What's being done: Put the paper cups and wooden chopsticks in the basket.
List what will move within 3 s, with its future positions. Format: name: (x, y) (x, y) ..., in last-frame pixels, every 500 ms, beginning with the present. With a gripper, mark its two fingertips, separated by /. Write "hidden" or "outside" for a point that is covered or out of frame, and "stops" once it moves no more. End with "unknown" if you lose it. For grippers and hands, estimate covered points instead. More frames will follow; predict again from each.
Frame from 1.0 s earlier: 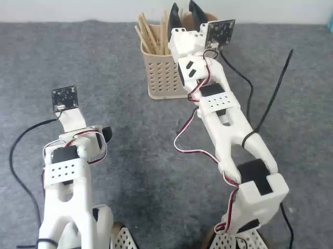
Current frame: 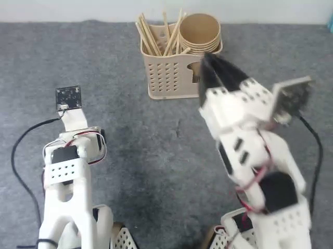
left gripper: (102, 133)/(91, 137) (102, 142)/(93, 144) (102, 151)/(96, 152) (101, 160)/(97, 160) (100, 167)/(96, 167) stops
right gripper: (204, 55)/(207, 53) (227, 100)/(230, 99) (250, 144)/(253, 145) (258, 167)/(261, 168) (257, 175)/(260, 175) stops

